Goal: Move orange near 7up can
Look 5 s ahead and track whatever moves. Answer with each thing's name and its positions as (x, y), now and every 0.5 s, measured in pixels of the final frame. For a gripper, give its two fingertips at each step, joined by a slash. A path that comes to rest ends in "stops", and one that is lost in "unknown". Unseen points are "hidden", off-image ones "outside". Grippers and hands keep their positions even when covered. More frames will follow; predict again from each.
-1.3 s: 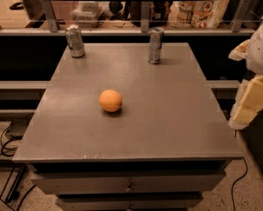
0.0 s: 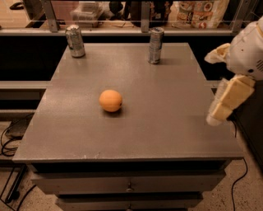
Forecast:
orange: (111, 101) (111, 101) (111, 101) (111, 101) (111, 101) (111, 101) (111, 101) (110, 101) (110, 95) (111, 87) (107, 80)
robot gripper with yellow fingers: (212, 122)/(206, 59) (179, 116)/(178, 58) (165, 113)/(167, 58) (154, 112)/(159, 59) (132, 112)/(141, 63) (116, 116)/(126, 70) (106, 117)/(117, 77) (101, 115)/(109, 87) (102, 106)/(107, 86) (103, 97)/(107, 78) (99, 90)/(103, 72)

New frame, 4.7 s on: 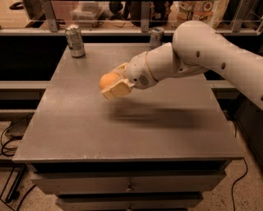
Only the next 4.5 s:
orange: (111, 84) (105, 78) (99, 71) (99, 57) (102, 53) (100, 58) (97, 59) (97, 56) (93, 54) (91, 54)
robot gripper with yellow fingers: (104, 94)/(107, 76) (97, 88)/(101, 70) (91, 81)/(95, 64) (90, 65)/(95, 50) (94, 60)/(98, 47) (91, 65)/(97, 52) (88, 65)/(95, 53) (87, 61)/(95, 51) (84, 59)/(92, 49) (82, 57)/(90, 49)

